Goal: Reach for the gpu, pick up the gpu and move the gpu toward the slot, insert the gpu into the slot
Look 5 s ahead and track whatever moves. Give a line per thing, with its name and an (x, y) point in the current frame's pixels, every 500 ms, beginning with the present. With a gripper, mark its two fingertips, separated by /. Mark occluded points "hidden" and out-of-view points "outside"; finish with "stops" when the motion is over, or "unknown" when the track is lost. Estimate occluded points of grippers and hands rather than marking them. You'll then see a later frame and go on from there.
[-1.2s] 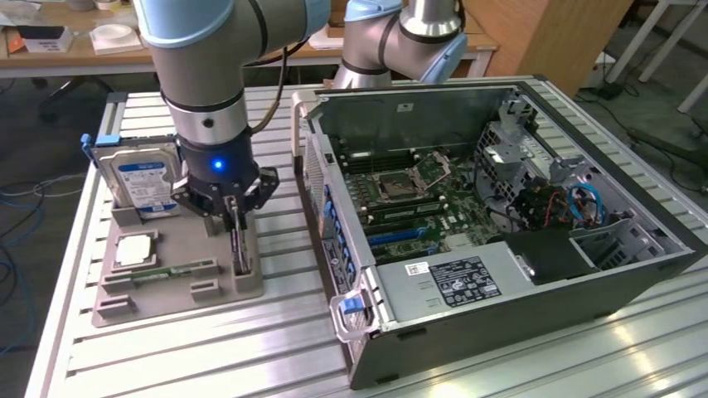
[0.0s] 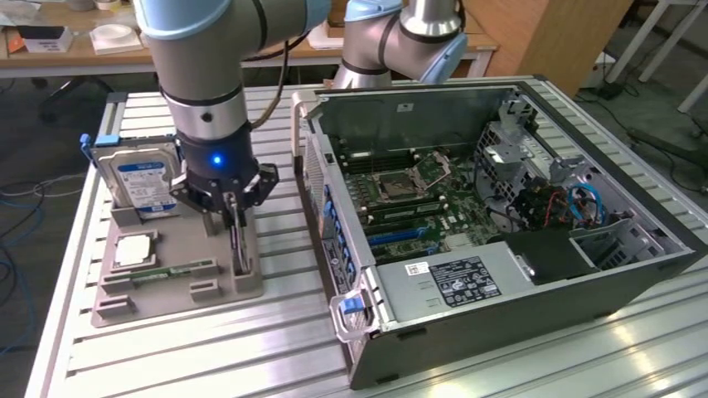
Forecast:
graphics card: (236, 226) (234, 215) (232, 204) (230, 193) (228, 186) (227, 177) (224, 166) (221, 152) (217, 137) (215, 121) (218, 109)
gripper: (243, 225)/(231, 227) (241, 215)/(228, 217) (239, 204)/(226, 206) (236, 190)/(223, 192) (235, 184)/(222, 186) (234, 178)/(220, 180) (232, 166)/(217, 167) (229, 151)/(214, 153) (226, 136)/(211, 138) (224, 120)/(208, 121) (226, 107)/(209, 108)

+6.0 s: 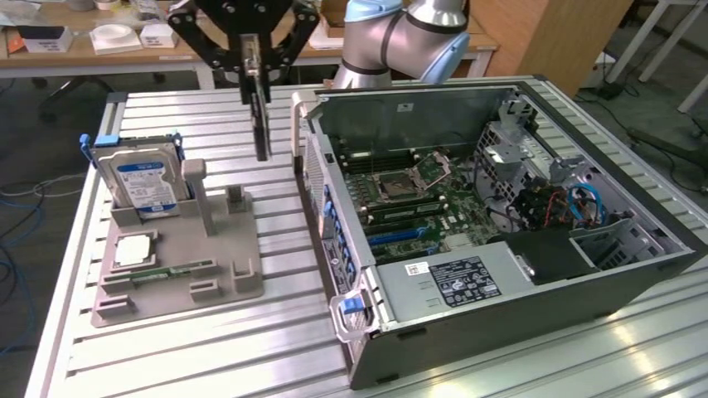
graphics card: (257, 103) (278, 101) (298, 100) (317, 99) (336, 98) (352, 96) (365, 95) (378, 94) (392, 94) (407, 93) (423, 92)
gripper: (264, 103)/(248, 104) (284, 102)/(269, 103) (303, 100)/(288, 101) (321, 99)/(307, 100) (339, 97)/(325, 98) (354, 96)/(340, 97) (366, 95)/(353, 96) (377, 94)/(364, 95) (391, 94)/(378, 95) (407, 93)/(394, 94) (423, 93)/(411, 93)

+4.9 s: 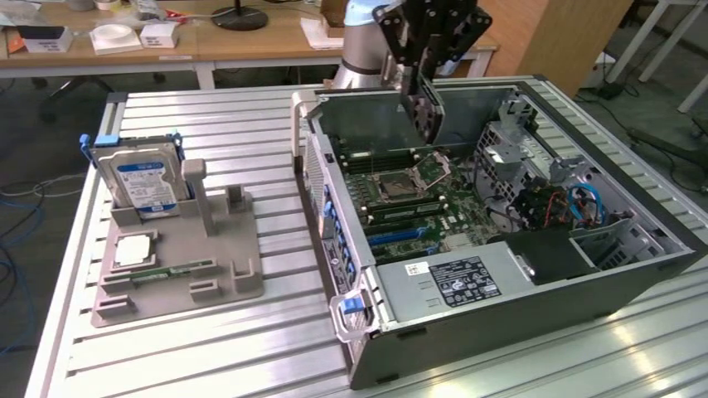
graphics card: (419, 92) (435, 91) (450, 91) (463, 91) (469, 91) (470, 92) (469, 92) (467, 93) (466, 93) stops
gripper: (420, 93)/(408, 94) (436, 92)/(424, 93) (451, 91)/(440, 92) (465, 91)/(453, 92) (472, 90)/(461, 91) (472, 91)/(461, 91) (471, 91)/(461, 92) (470, 92)/(460, 94) stops

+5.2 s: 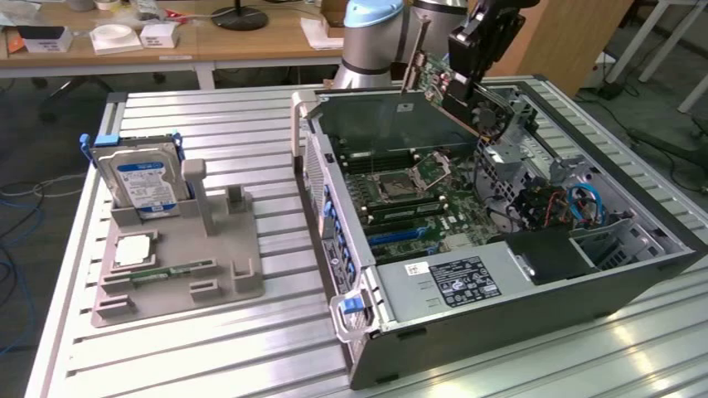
graphics card: (461, 95) (459, 96) (457, 97) (455, 99) (453, 100) (451, 102) (450, 104) (450, 107) (449, 109) stops
gripper: (465, 95)/(458, 99) (464, 96)/(458, 101) (463, 97)/(458, 102) (461, 98)/(457, 104) (460, 100)/(457, 106) (458, 102)/(456, 108) (457, 105)/(456, 111) (455, 108)/(455, 115) (454, 111)/(454, 118) stops

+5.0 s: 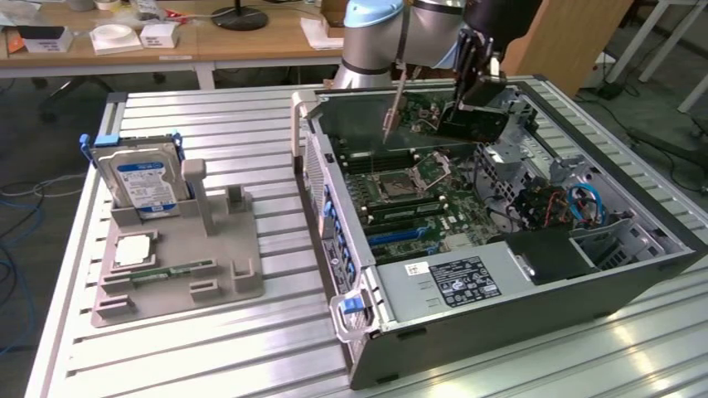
graphics card: (448, 115) (450, 117) (452, 119) (452, 123) (451, 125) (451, 130) (449, 137) (444, 144) (444, 152) (443, 159) (441, 164)
gripper: (454, 116)/(456, 123) (457, 117)/(459, 125) (459, 118)/(462, 126) (457, 121)/(461, 128) (456, 122)/(460, 130) (455, 125)/(460, 132) (454, 133)/(458, 141) (450, 140)/(454, 148) (450, 148)/(454, 157) (450, 155)/(454, 163) (447, 160)/(452, 168)

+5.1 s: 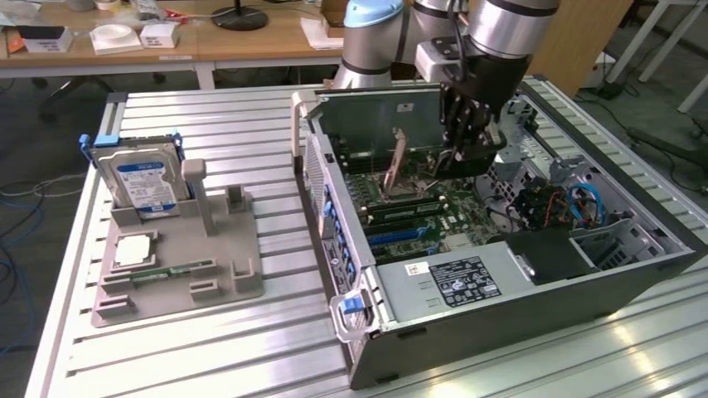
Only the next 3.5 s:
graphics card: (440, 165) (436, 170) (436, 177) (432, 182) (425, 187) (422, 192) (418, 198) (414, 202)
gripper: (447, 161)/(451, 169) (443, 166)/(448, 174) (442, 173)/(447, 181) (438, 179)/(443, 187) (429, 185)/(434, 193) (427, 189)/(432, 198) (425, 194)/(430, 202) (418, 199)/(423, 207)

